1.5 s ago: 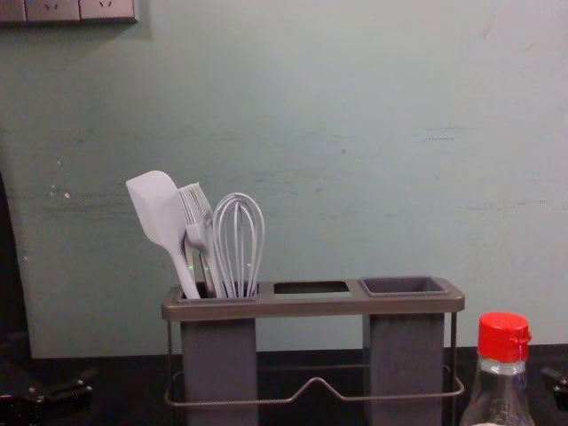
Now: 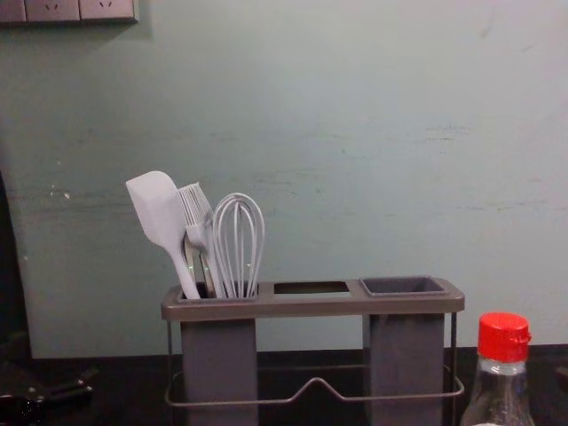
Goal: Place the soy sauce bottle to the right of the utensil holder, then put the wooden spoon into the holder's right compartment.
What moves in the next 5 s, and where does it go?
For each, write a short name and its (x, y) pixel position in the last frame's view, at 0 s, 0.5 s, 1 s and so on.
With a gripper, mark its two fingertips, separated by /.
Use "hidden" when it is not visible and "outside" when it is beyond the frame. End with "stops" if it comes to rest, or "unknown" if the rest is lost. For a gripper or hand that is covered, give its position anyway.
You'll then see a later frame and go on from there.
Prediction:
soy sauce bottle with red cap: (498, 417) (498, 417) (498, 417) (498, 417) (498, 417) (503, 416) (510, 415) (543, 386) (566, 357) (550, 346) (511, 345)
robot's right gripper: (566, 380)/outside outside (559, 358)/outside (468, 355)/(527, 317) (440, 344)/(500, 310) (440, 339)/(488, 314) (466, 330)/(490, 318) (500, 292)/(524, 280) (545, 265)/(566, 253) (516, 255)/(533, 245) (475, 260)/(492, 251)

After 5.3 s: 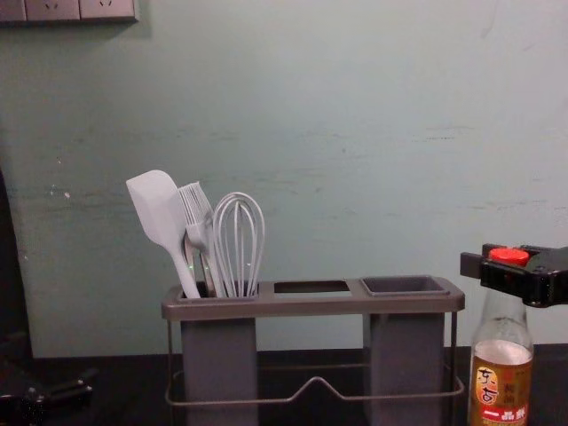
soy sauce bottle with red cap: (502, 349) (493, 360) (490, 364) stops
robot's right gripper: (466, 264)/(484, 256) (459, 275)/(477, 267) (452, 246)/(489, 231) (481, 248)/(535, 225) (500, 324)/(553, 286) outside/(500, 401) outside/(495, 409) outside/(498, 419) outside outside outside

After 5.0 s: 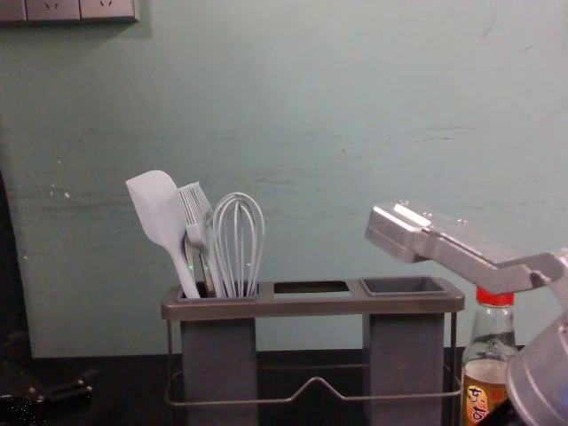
wooden spoon: hidden hidden hidden hidden hidden hidden (513, 399) (514, 403) (523, 390) (530, 223) (495, 170)
robot's right gripper: outside outside outside outside outside outside (415, 341)/(471, 325) (425, 327)/(482, 311) (426, 324)/(483, 308) (457, 100)/(521, 103) outside

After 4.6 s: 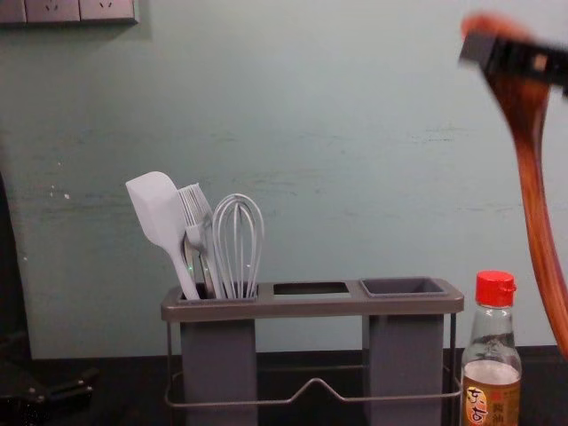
wooden spoon: (531, 182) (485, 167) (440, 152) (395, 138) (389, 162) (395, 208) (397, 251) (408, 288) (413, 297) stops
robot's right gripper: (470, 46)/(535, 55) outside (392, 2)/(444, 15) (366, 42)/(415, 53) (362, 71)/(410, 82) (369, 121)/(416, 129) (373, 170)/(421, 176) (369, 159)/(426, 165) (418, 113)/(480, 125) (537, 181)/outside outside

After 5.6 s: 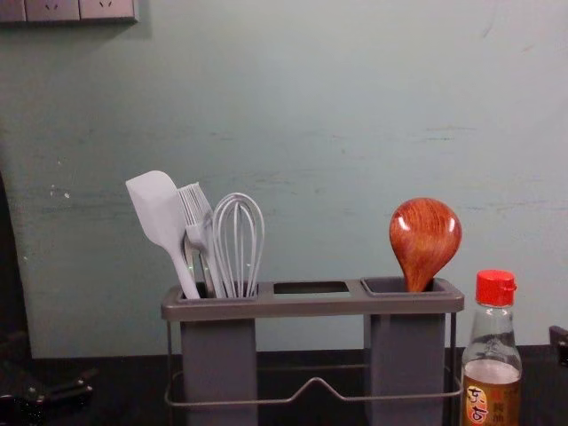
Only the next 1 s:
robot's right gripper: (558, 339)/outside (519, 351)/outside (520, 348)/outside

